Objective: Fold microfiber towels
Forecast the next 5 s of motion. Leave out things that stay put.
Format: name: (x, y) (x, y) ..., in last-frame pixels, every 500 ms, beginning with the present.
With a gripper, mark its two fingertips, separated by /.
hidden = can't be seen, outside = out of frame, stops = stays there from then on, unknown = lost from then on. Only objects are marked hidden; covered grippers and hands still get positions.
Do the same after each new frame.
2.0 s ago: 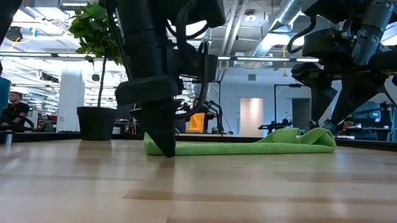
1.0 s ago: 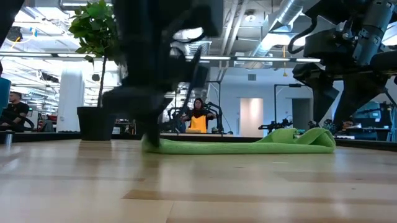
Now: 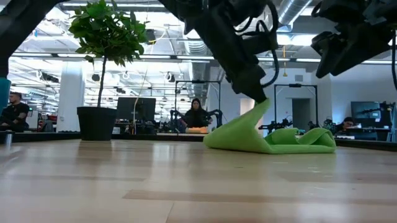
green microfiber towel: (267, 136) (276, 133) (280, 130) (283, 136) (284, 139) (285, 139) (285, 139) (270, 139) (243, 139) (202, 135) (100, 125)
robot's left gripper: (264, 101)/(264, 101) (286, 90)/(286, 90) (295, 85)/(295, 85) (293, 82)/(299, 85) (275, 90)/(281, 93) (275, 118)/(275, 127) (274, 137)/(276, 149) (264, 152)/(265, 164) (244, 157)/(244, 157) (173, 124)/(173, 124) (58, 77)/(58, 77)
robot's right gripper: (333, 74)/(318, 76) (332, 74)/(317, 76) (332, 74)/(317, 77) (332, 74)/(317, 77) (333, 74)/(317, 77) (333, 74)/(317, 76) (335, 73)/(319, 76) (334, 72)/(318, 75) (334, 72)/(318, 75) (324, 62)/(310, 67) (325, 41)/(307, 49)

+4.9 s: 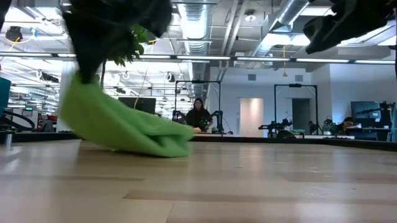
green microfiber towel: (121, 124) (16, 127) (3, 104) (3, 74) stops
robot's left gripper: (89, 86)/(89, 86) outside outside outside outside outside outside outside (129, 5)/(129, 5) (94, 8)/(94, 8) (97, 35)/(97, 35)
robot's right gripper: (324, 45)/(307, 52) (322, 35)/(304, 43) (308, 59)/(291, 63) (300, 59)/(281, 63) (297, 55)/(279, 59) (297, 55)/(279, 59) (299, 8)/(285, 16) (309, 6)/(308, 6) outside (323, 9)/(322, 10) (318, 31)/(317, 32)

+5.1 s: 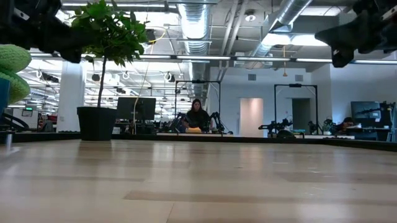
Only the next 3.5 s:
robot's left gripper: (97, 39)/(97, 39) (96, 49)/(96, 49) stops
robot's right gripper: (317, 33)/(316, 34) (315, 54)/(314, 55) (314, 57)/(313, 58) stops

